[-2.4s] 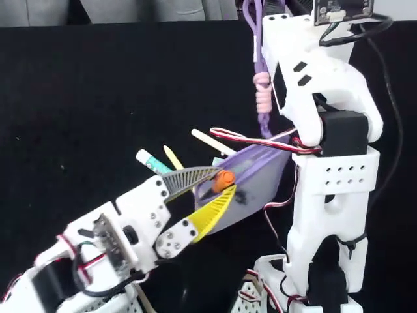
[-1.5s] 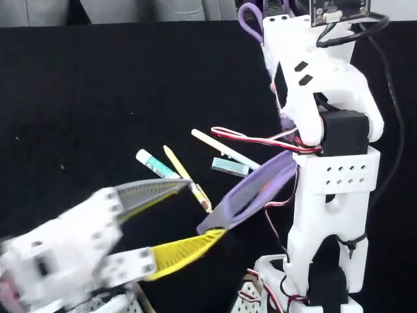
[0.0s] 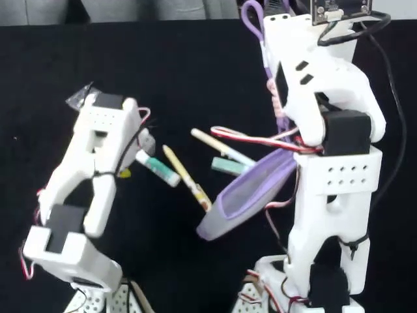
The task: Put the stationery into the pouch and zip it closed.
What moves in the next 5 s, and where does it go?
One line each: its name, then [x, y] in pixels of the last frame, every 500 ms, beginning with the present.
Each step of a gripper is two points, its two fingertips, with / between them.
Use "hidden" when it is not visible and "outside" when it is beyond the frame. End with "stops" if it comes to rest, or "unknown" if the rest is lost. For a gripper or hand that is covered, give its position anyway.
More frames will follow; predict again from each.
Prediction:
green and white glue stick: [158, 168] [156, 161] [153, 154] [153, 130] [170, 90] [174, 118] [200, 132] [244, 174] [240, 178] [231, 207] [229, 213]
left gripper: [142, 153]/[126, 175] [143, 146]/[129, 163] [144, 139]/[133, 152] [146, 114]/[137, 124] [150, 50]/[157, 47] [153, 81]/[169, 74] [175, 100]/[201, 102] [235, 144]/[255, 160] [238, 158]/[259, 177] [176, 117]/[207, 127] [145, 77]/[158, 67]

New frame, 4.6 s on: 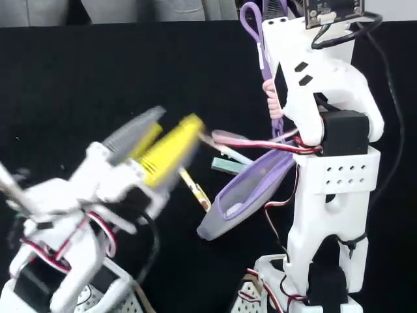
yellow patterned pen: [188, 179] [188, 179] [188, 179] [188, 179] [188, 179] [188, 179] [185, 164] [182, 145] [179, 127] [195, 137] [217, 154]
left gripper: [164, 108]/[197, 117] [145, 88]/[158, 79] [150, 135]/[160, 127] [162, 146]/[177, 135] [164, 150]/[180, 138] [166, 156]/[176, 150] [162, 135]/[171, 130] [155, 107]/[165, 101] [149, 79]/[159, 73] [174, 97]/[187, 96] [207, 125]/[224, 132]

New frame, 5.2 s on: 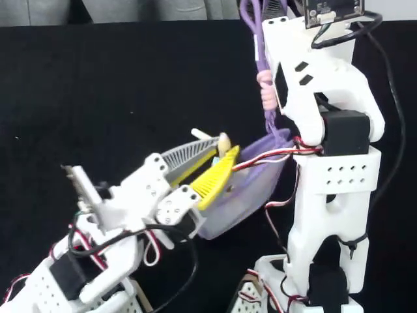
purple mesh pouch: [244, 184] [243, 183] [243, 185] [244, 188] [247, 192] stops
yellow patterned pen: [225, 161] [224, 183] [224, 197] [224, 202] [227, 204] stops
cream and pale blue pen: [226, 150] [226, 150] [226, 150] [226, 150] [226, 150] [224, 150] [220, 152] [184, 102] [190, 107] [219, 143] [234, 170]
left gripper: [220, 137]/[239, 146] [217, 145]/[247, 170] [164, 114]/[192, 125] [138, 97]/[153, 86] [181, 130]/[196, 120] [196, 142]/[210, 131] [201, 142]/[209, 135] [155, 80]/[164, 72] [160, 77]/[178, 74] [203, 113]/[224, 121] [191, 115]/[213, 118]

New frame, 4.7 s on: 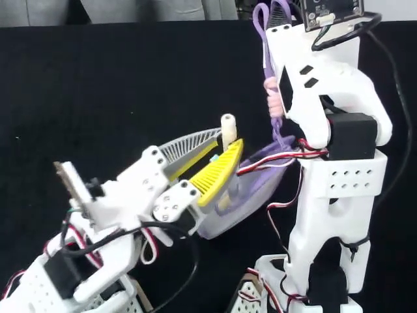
purple mesh pouch: [246, 188] [249, 193] [252, 197] stops
yellow patterned pen: [223, 204] [228, 206] [233, 208] [235, 209] [235, 209] [235, 209] [235, 209] [235, 209] [235, 209] [235, 209] hidden
cream and pale blue pen: [230, 155] [237, 180] [244, 204] [245, 209] stops
teal eraser: [225, 170] [225, 170] [225, 170] [225, 170] [225, 170] [225, 170] [225, 170] [222, 166] [215, 156] [207, 147] hidden
left gripper: [222, 128]/[242, 139] [169, 106]/[194, 105] [117, 85]/[145, 71] [148, 110]/[169, 98] [191, 146]/[206, 136] [210, 167]/[223, 156] [213, 167]/[222, 158] [211, 159]/[221, 154] [202, 139]/[217, 139] [193, 118]/[214, 125] [195, 118]/[220, 131]

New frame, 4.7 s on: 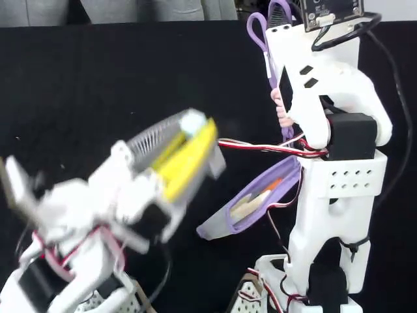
purple mesh pouch: [253, 198] [251, 196] [249, 194] [248, 192] [218, 176] [188, 161] [188, 157] [190, 160] [184, 172] [217, 190] [251, 208]
orange pen: [259, 195] hidden hidden hidden hidden [201, 168] [206, 167] [191, 165] [192, 185] [213, 195] [234, 206]
green and white glue stick: hidden hidden hidden hidden hidden [188, 202] [194, 203] [198, 202] [196, 203] [210, 209] [224, 215]
yellow patterned pen: [235, 209] hidden hidden hidden hidden [182, 189] [191, 187] [194, 184] [188, 195] [207, 211] [226, 226]
cream and pale blue pen: [245, 209] [242, 208] [239, 207] [237, 206] [218, 194] [200, 183] [201, 178] [195, 177] [193, 189] [216, 201] [239, 213]
teal eraser: [204, 143] hidden hidden hidden hidden [203, 197] [207, 199] hidden [192, 194] hidden hidden
left gripper: [190, 110]/[212, 119] [198, 124]/[224, 139] [207, 138]/[236, 159] [215, 152]/[248, 179] [173, 151]/[210, 172] [132, 150]/[172, 165] [121, 149]/[162, 160] [114, 147]/[155, 157] [90, 143]/[131, 146] [101, 146]/[141, 153] [112, 149]/[152, 161]
right gripper: [276, 0]/[284, 0] [276, 0]/[284, 0] [276, 0]/[284, 0] [276, 0]/[284, 0] [219, 0]/[227, 0] [163, 0]/[171, 0] [141, 0]/[149, 0] [150, 7]/[158, 5] [152, 46]/[159, 37] [190, 105]/[197, 96] [228, 164]/[235, 156]

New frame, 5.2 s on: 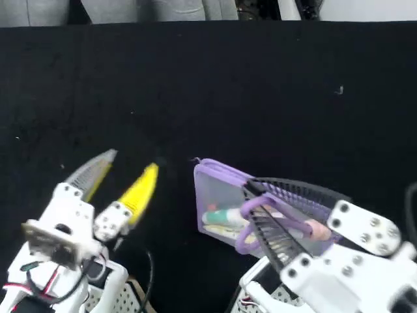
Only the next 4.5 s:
purple mesh pouch: [264, 215] [247, 197] [229, 178] [212, 160] [140, 205] [171, 153] [202, 155] [233, 194] [243, 204] [219, 173]
orange pen: [242, 210] hidden hidden hidden [179, 210] [201, 170] hidden hidden hidden hidden
green and white glue stick: [230, 217] hidden hidden hidden hidden [190, 194] [202, 196] hidden hidden hidden
yellow patterned pen: [233, 233] hidden hidden hidden [160, 225] [177, 171] [202, 173] hidden hidden hidden
cream and pale blue pen: [248, 218] hidden hidden hidden [158, 214] [190, 170] [212, 171] hidden hidden hidden
left gripper: [117, 150]/[156, 164] [144, 176]/[177, 199] [170, 203]/[199, 235] [197, 229]/[221, 271] [197, 231]/[221, 267] [148, 178]/[180, 194] [147, 173]/[179, 190] [147, 173]/[179, 191] [143, 178]/[176, 195] [116, 194]/[155, 216]
right gripper: [243, 187]/[250, 179] [179, 132]/[187, 124] [116, 78]/[123, 69] [52, 23]/[59, 14] [0, 63]/[0, 51] [117, 8]/[125, 0] [182, 55]/[188, 47] [190, 105]/[197, 96] [160, 98]/[166, 89] [143, 69]/[148, 60]

